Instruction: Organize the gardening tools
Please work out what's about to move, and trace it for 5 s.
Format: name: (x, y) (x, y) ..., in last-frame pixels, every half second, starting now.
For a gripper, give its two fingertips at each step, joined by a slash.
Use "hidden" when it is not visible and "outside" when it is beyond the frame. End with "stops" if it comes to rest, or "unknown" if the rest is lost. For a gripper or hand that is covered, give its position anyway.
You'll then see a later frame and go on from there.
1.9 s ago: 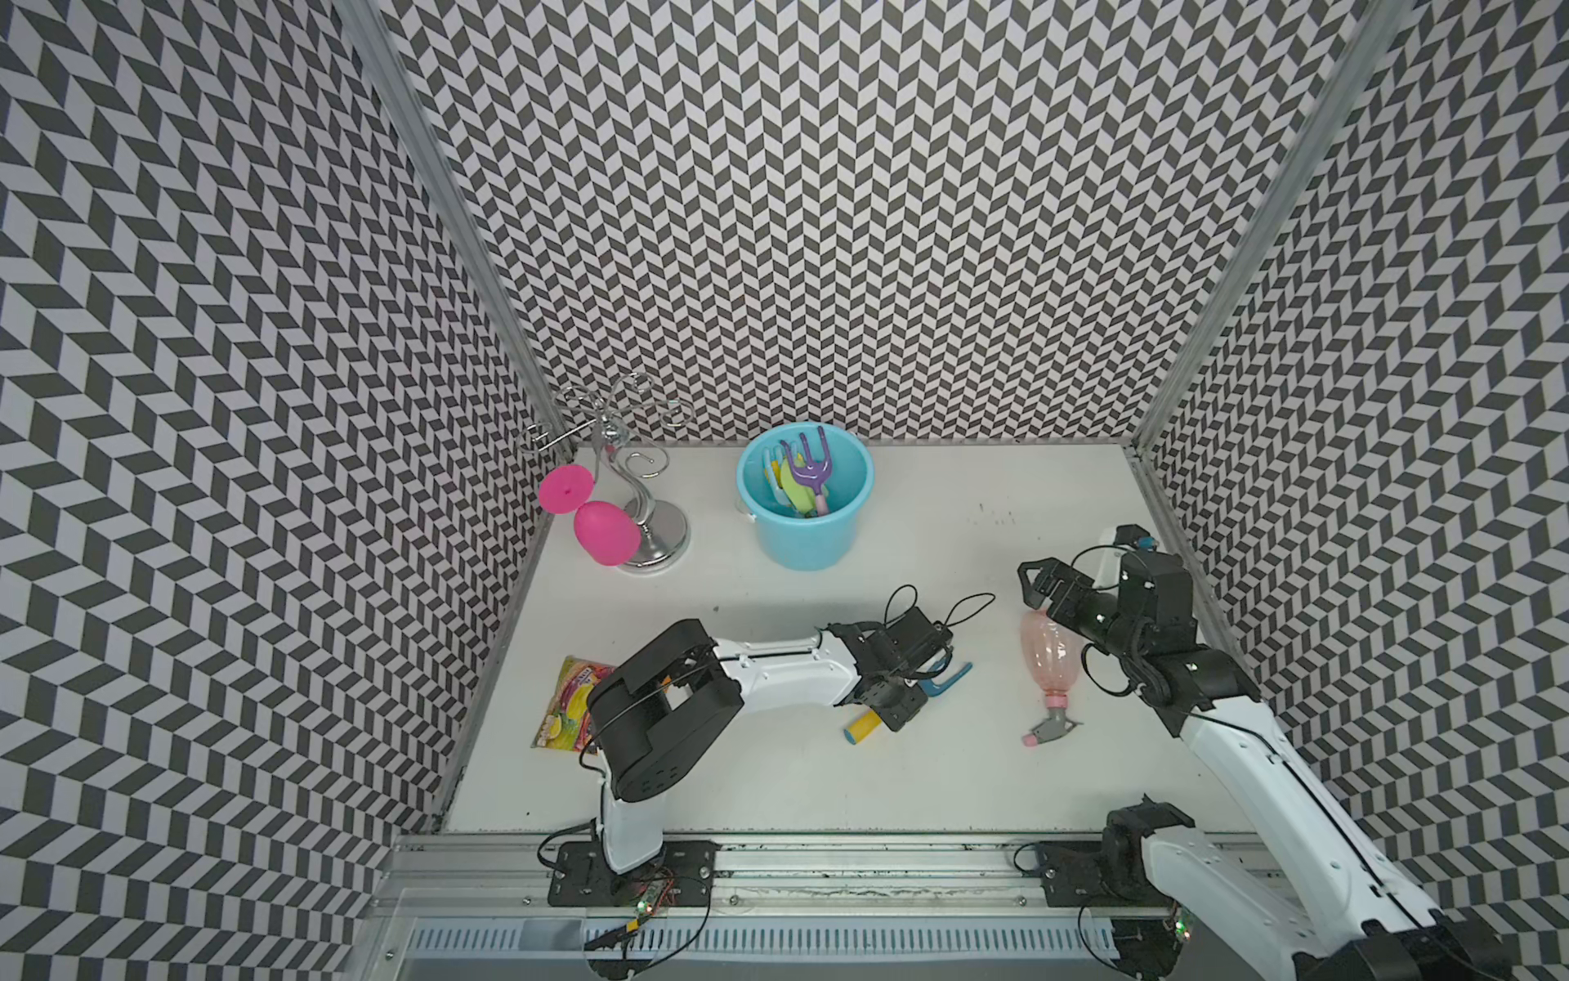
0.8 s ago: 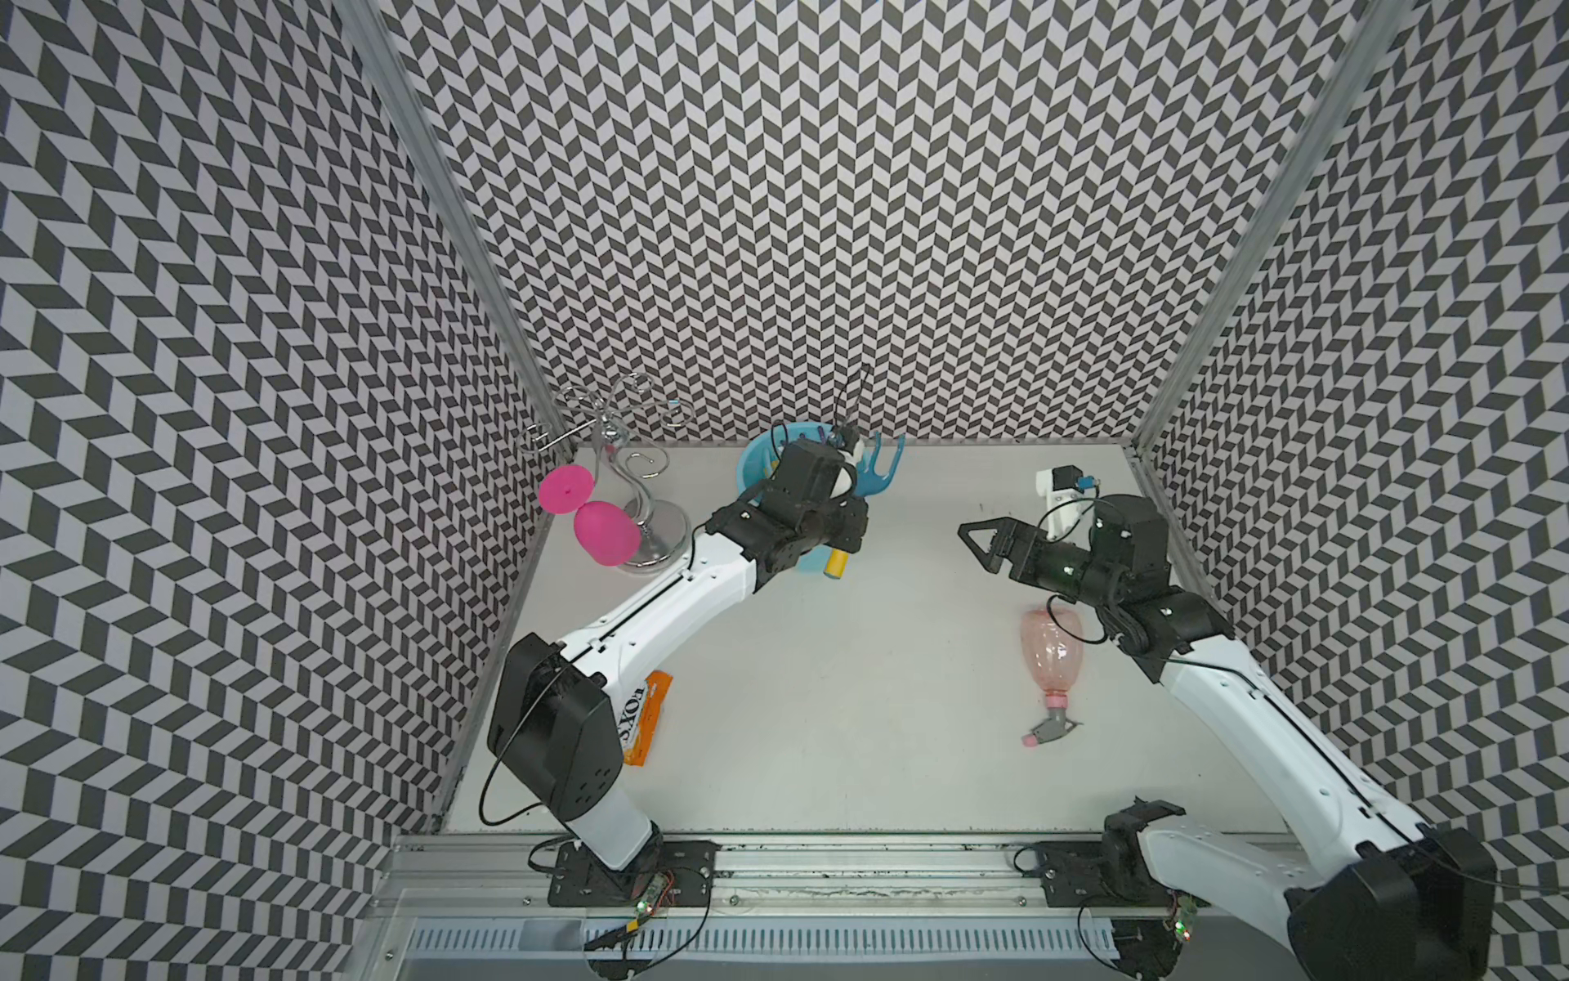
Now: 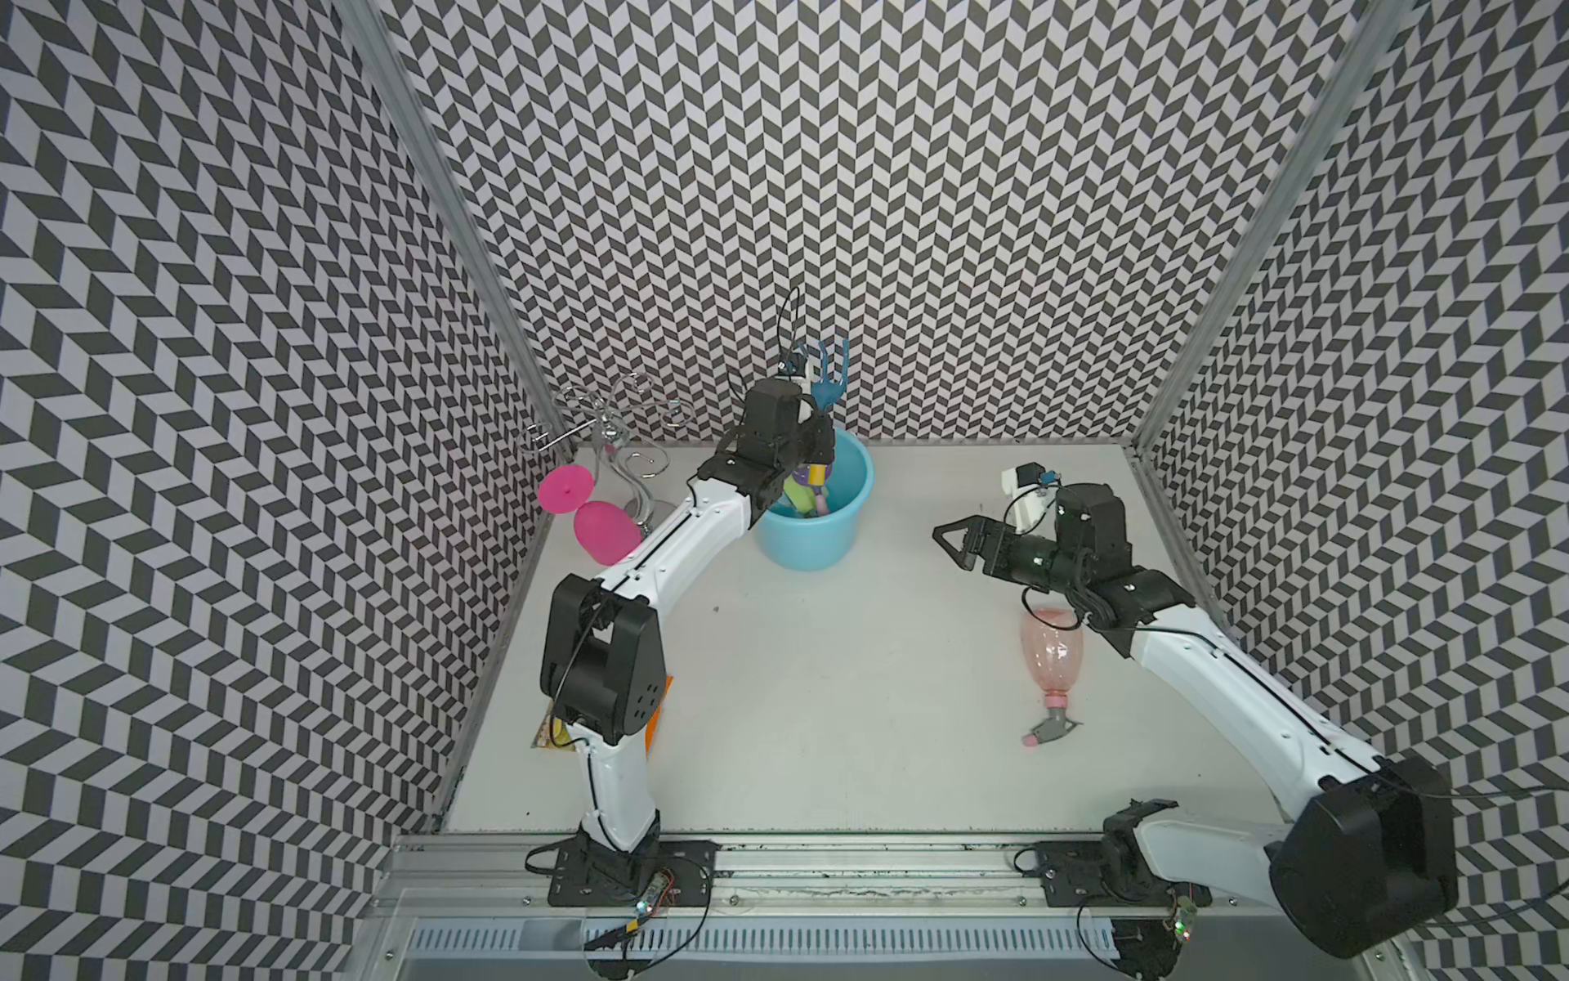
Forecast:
blue hand rake with yellow handle: (824, 417) (826, 441) (824, 464) (824, 477) stops
pink spray bottle: (1052, 672) (1052, 672) (1052, 672) (1052, 672) (1052, 672) (1052, 672) (1052, 672) (1048, 670) (1041, 656) (1034, 636) (1021, 612)
robot's left gripper: (816, 418)/(827, 418) (819, 442)/(829, 442) (817, 465)/(829, 466) (813, 463)/(843, 466) (805, 440)/(849, 446) (852, 536)/(896, 558) (865, 575)/(907, 600) stops
robot's right gripper: (934, 533)/(970, 544) (937, 533)/(974, 544) (937, 536)/(975, 548) (941, 542)/(980, 553) (950, 545)/(992, 558) (1009, 574)/(1062, 600) (1024, 638)/(1078, 670) (1017, 658)/(1066, 686) (1017, 666)/(1055, 686) (1013, 660)/(1037, 672) (999, 646)/(1015, 656)

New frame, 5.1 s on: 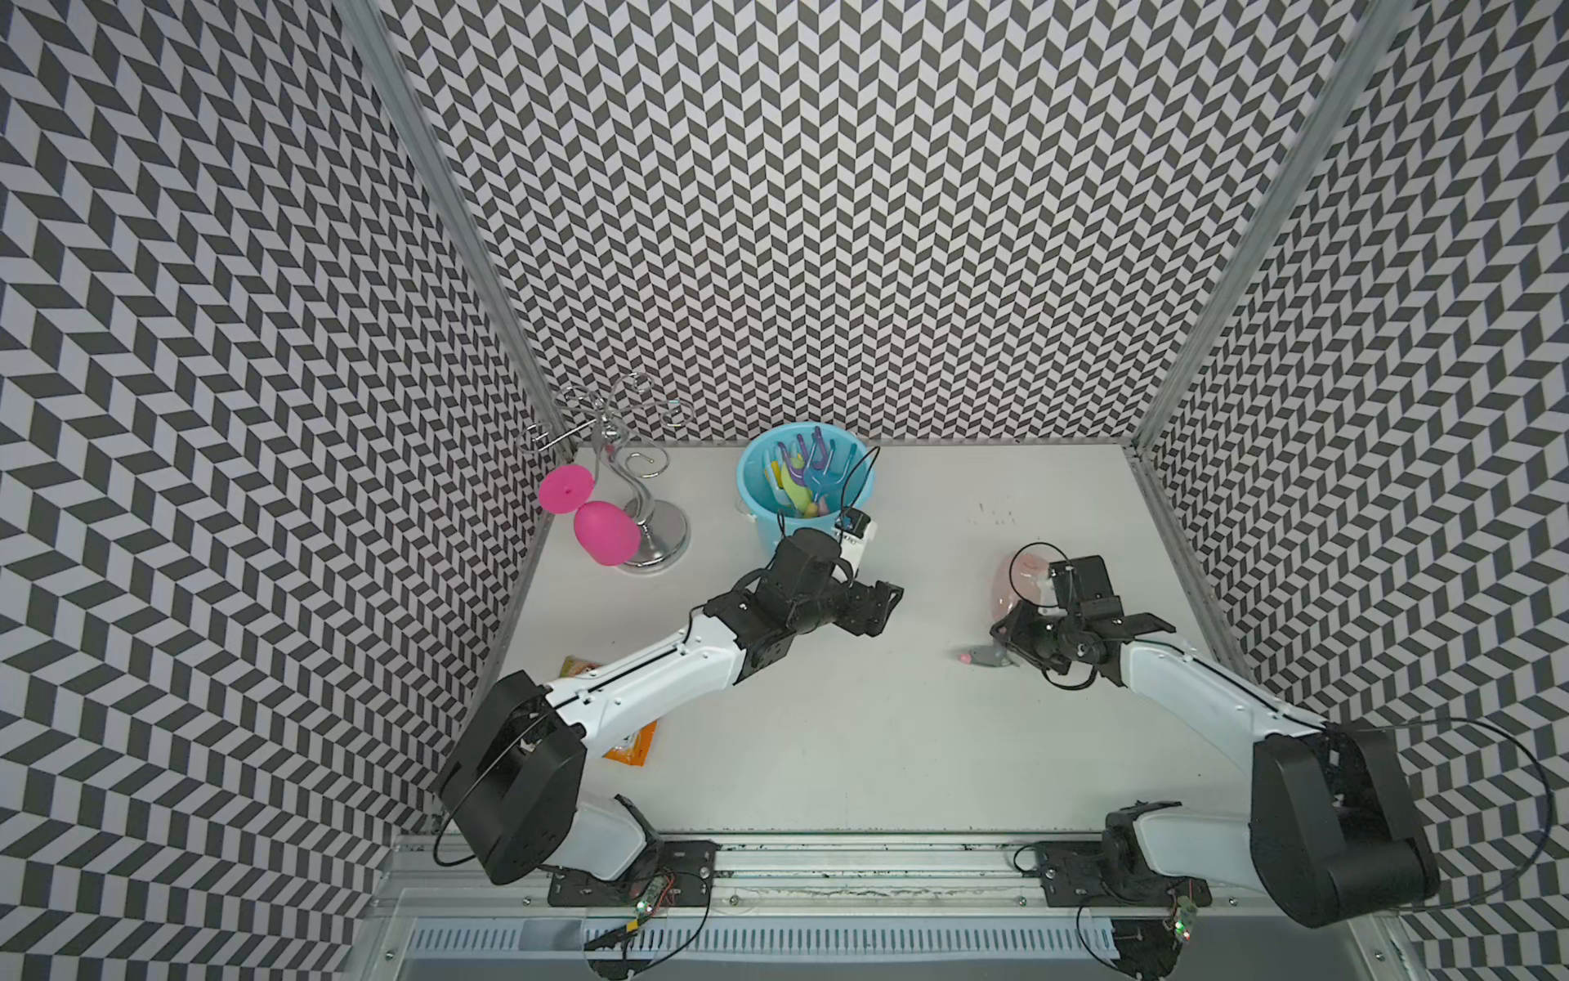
pink spray bottle: (1017, 606) (995, 552) (992, 527) (997, 522) (1001, 520) (999, 535) (943, 534) (911, 556) (913, 566) (929, 577) (940, 590)
robot's left gripper: (859, 573)/(902, 594) (867, 539)/(911, 565) (913, 552)/(951, 590) (955, 563)/(982, 593) (968, 546)/(988, 565) (974, 540)/(983, 547) (919, 516)/(927, 521) (895, 524)/(903, 530) (898, 527)/(905, 532) (922, 543)/(929, 549) (930, 553)/(937, 560)
robot's right gripper: (992, 632)/(1007, 641) (965, 564)/(969, 578) (968, 536)/(965, 552) (971, 535)/(967, 551) (974, 535)/(968, 552) (976, 530)/(968, 561) (992, 538)/(1006, 561) (943, 576)/(981, 561) (930, 585)/(972, 554) (907, 602)/(949, 560) (911, 596)/(941, 566)

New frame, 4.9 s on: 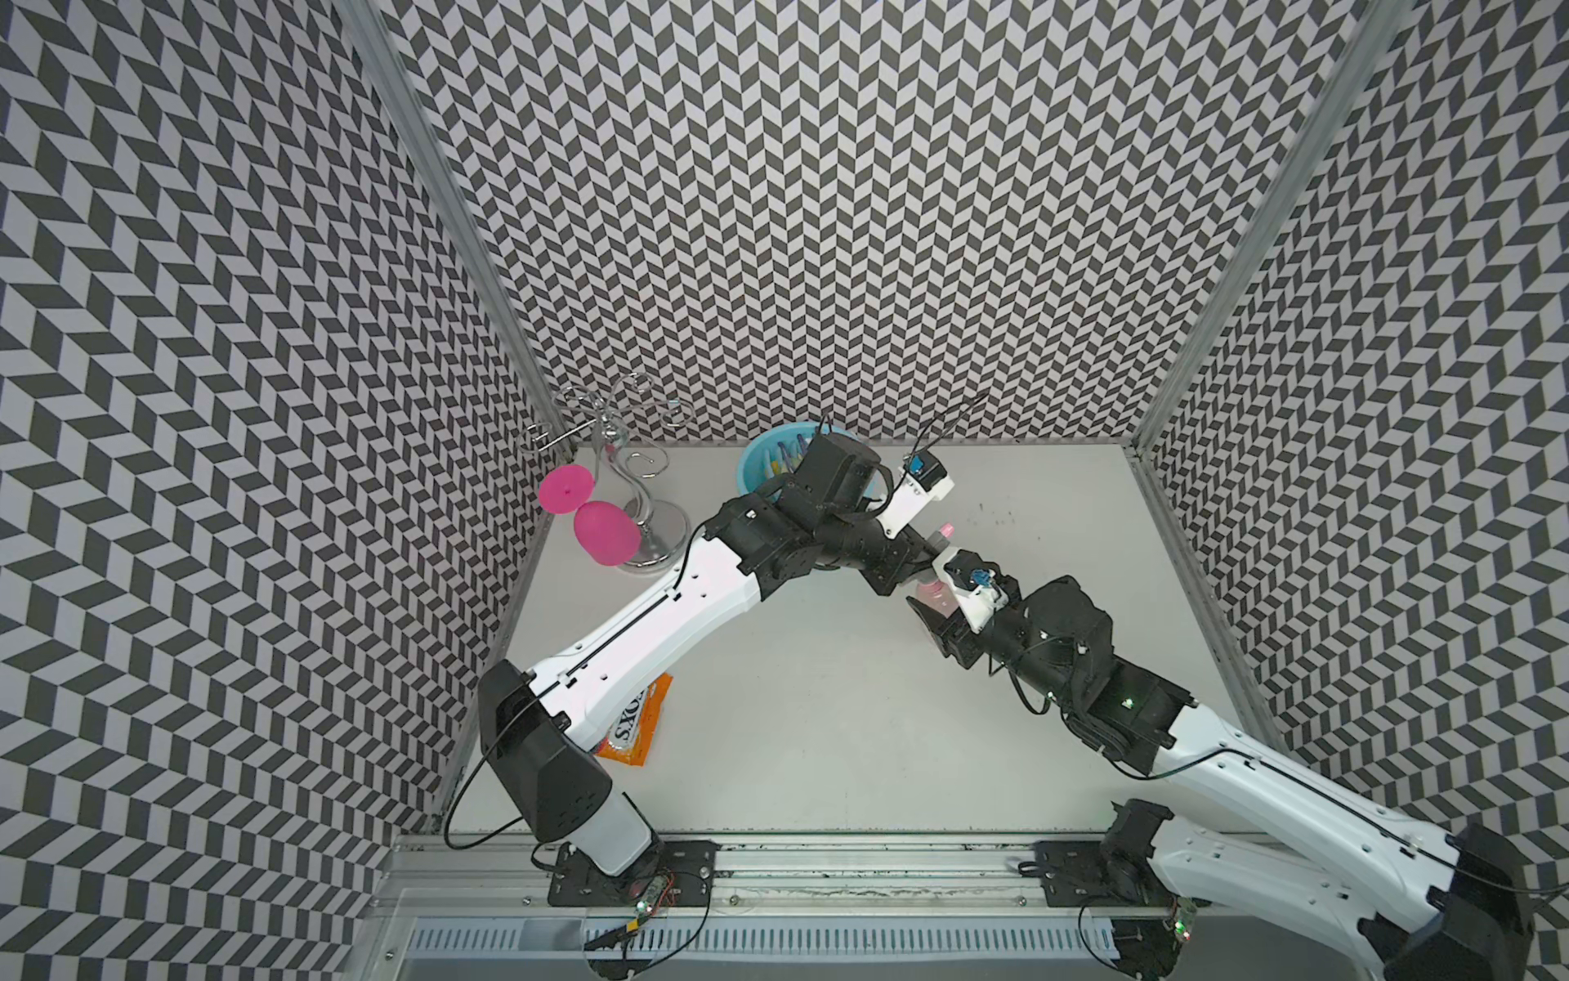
pink spray bottle: (939, 589) (945, 596) (946, 598) (939, 598) (919, 598) (914, 556) (914, 535) stops
robot's left gripper: (931, 552)/(937, 558) (936, 559)/(942, 566) (939, 558)/(946, 566) (902, 523)/(937, 551) (799, 476)/(854, 497) (762, 527)/(817, 539) (758, 539)/(812, 547) stops
robot's right gripper: (908, 599)/(943, 564) (910, 591)/(935, 567) (913, 584)/(930, 568) (910, 579)/(927, 564) (896, 572)/(913, 560) (899, 521)/(917, 513) (907, 501)/(924, 495) (902, 495)/(919, 490) (901, 490)/(917, 485) (899, 490)/(916, 485) (891, 501)/(926, 491)

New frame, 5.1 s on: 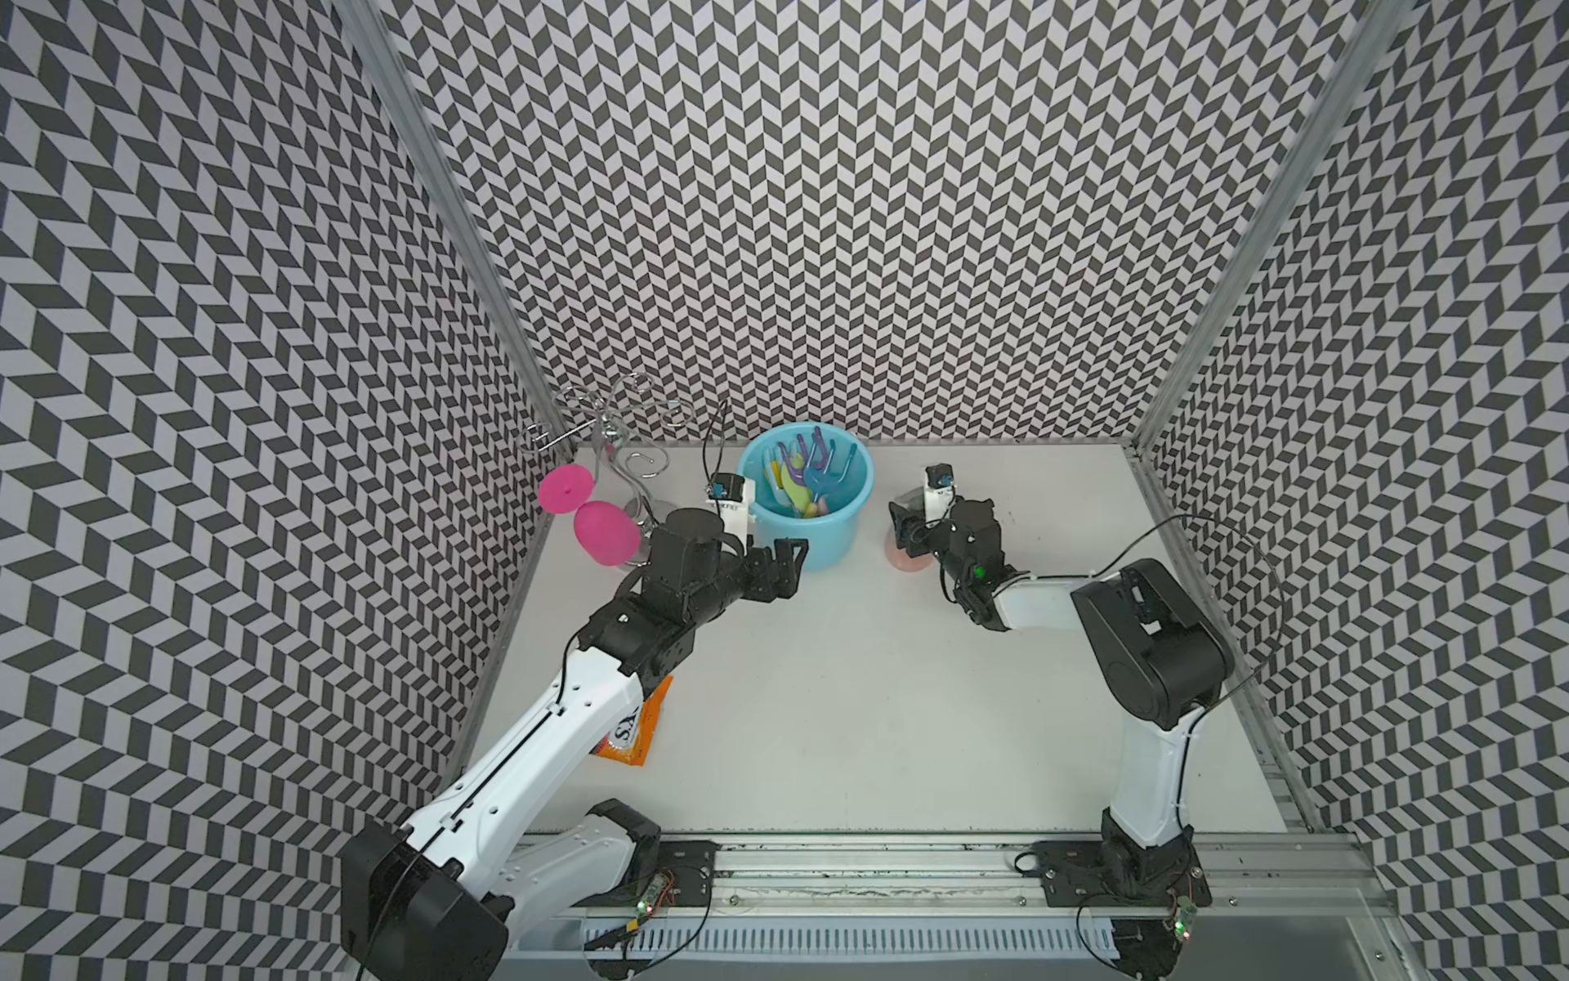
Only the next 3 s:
robot's left gripper: (753, 539)/(806, 544) (744, 534)/(799, 538) (724, 529)/(779, 529) (657, 525)/(720, 515) (617, 555)/(678, 544) stops
robot's right gripper: (893, 503)/(930, 493) (912, 512)/(953, 502) (941, 514)/(985, 508) (997, 501)/(1063, 509) (1065, 544)/(1132, 565) stops

